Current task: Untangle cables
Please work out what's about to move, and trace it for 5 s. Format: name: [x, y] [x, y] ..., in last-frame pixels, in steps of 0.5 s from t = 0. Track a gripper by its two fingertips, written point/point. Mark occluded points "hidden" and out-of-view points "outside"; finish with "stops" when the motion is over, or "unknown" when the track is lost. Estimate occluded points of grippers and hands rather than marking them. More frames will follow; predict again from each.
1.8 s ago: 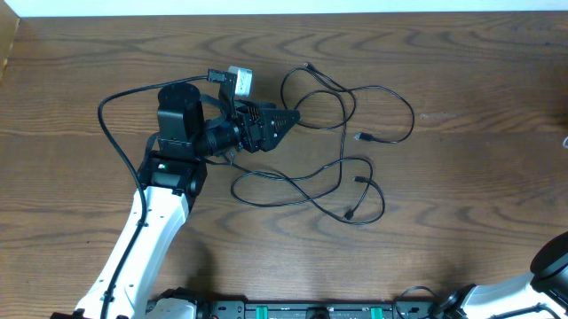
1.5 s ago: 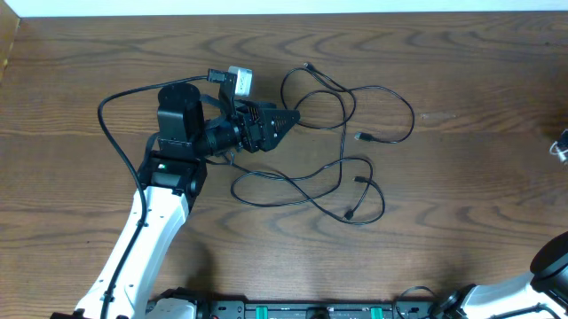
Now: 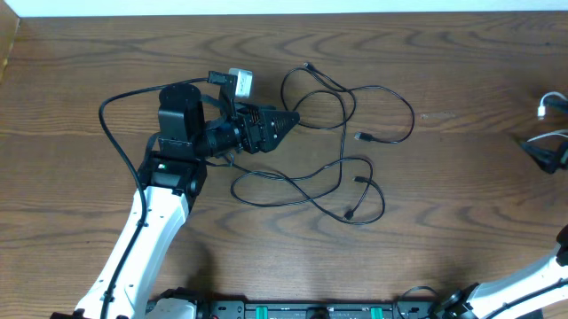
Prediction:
white cable: [556, 119] [548, 113] [535, 131] [533, 149] [537, 151] [537, 151] [537, 151] [537, 151] [539, 154] hidden [564, 169]
robot's left gripper: [276, 107]/[298, 116] [273, 105]/[296, 113] [273, 105]/[296, 113] [273, 105]/[296, 113] [271, 105]/[295, 112] [269, 103]/[293, 110] [266, 102]/[291, 108] [266, 104]/[292, 110] [264, 109]/[293, 114] stops
robot's right gripper: [545, 101]/[525, 143] [538, 92]/[512, 133] [521, 122]/[503, 163] [513, 154]/[501, 190] [518, 158]/[515, 182] [477, 132]/[496, 171] [450, 121]/[489, 142] [444, 120]/[486, 132] [462, 134]/[501, 150] [517, 156]/[552, 182] [564, 174]/outside

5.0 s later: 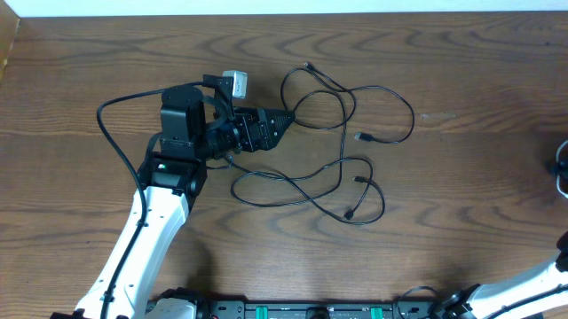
robot's right gripper: [564, 174]/outside outside outside outside [442, 110]/[479, 125] [366, 139]/[399, 144] [377, 132]/[412, 146] [388, 125]/[422, 144] [386, 123]/[418, 144] [394, 129]/[409, 139] [400, 139]/[400, 139]

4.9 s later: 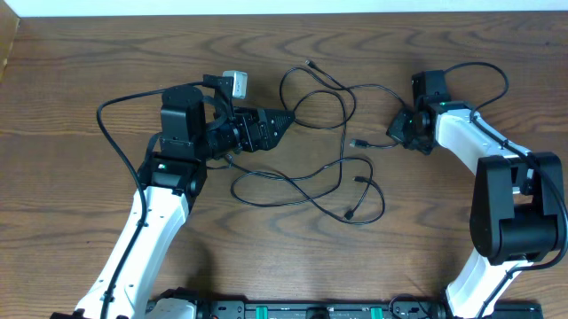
short black cable: [343, 104] [373, 96] [423, 105] [485, 139] [508, 159] [502, 158] [496, 156] stops
robot's right gripper: [400, 137]/[400, 137] [414, 108]/[414, 108] [486, 56]/[486, 56] outside outside outside [527, 133]/[565, 162] [484, 123]/[525, 146] [433, 134]/[475, 138] [412, 159]/[452, 162] [430, 169]/[439, 169]

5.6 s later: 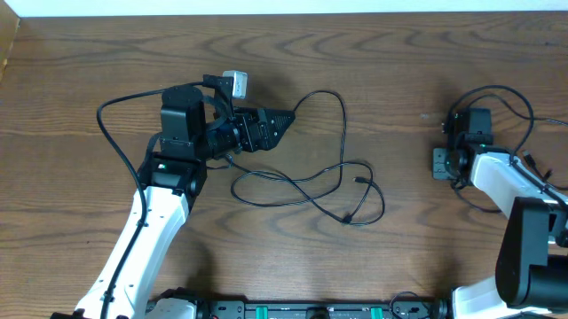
short black cable: [503, 154] [539, 183] [554, 197] stops
robot's right gripper: [452, 165]/[452, 165] [524, 178]/[524, 178] outside [537, 183]/[565, 218] [561, 150]/outside [466, 139]/[505, 158] [385, 159]/[422, 154] [318, 181]/[342, 152] [293, 206]/[308, 170] [293, 208]/[306, 172] [294, 204]/[307, 169]

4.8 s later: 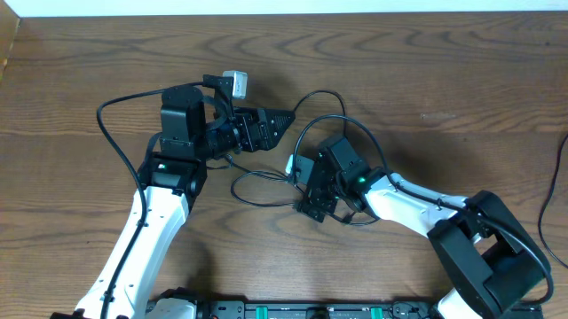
long black cable: [313, 172] [311, 167] [314, 162] [364, 129] [451, 142] [538, 154] [544, 161] [550, 166] stops
robot's right gripper: [295, 206]/[309, 170] [294, 192]/[299, 177] [300, 179]/[300, 179] [351, 143]/[351, 143] [441, 124]/[441, 124] [531, 146]/[531, 146] [535, 149]/outside [535, 112]/outside [443, 104]/[487, 108] [419, 126]/[457, 133] [418, 126]/[457, 134]

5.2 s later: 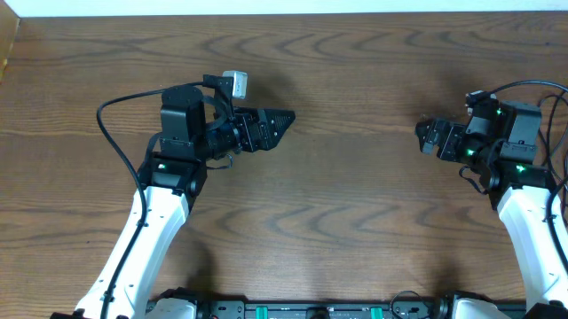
robot's left gripper: [264, 109]/[293, 114] [264, 109]/[293, 114] [264, 109]/[293, 114] [264, 109]/[293, 114] [264, 109]/[293, 114] [261, 111]/[290, 119] [248, 120]/[281, 139] [240, 121]/[272, 157] [230, 153]/[263, 185] [199, 171]/[242, 183] [163, 183]/[204, 175]

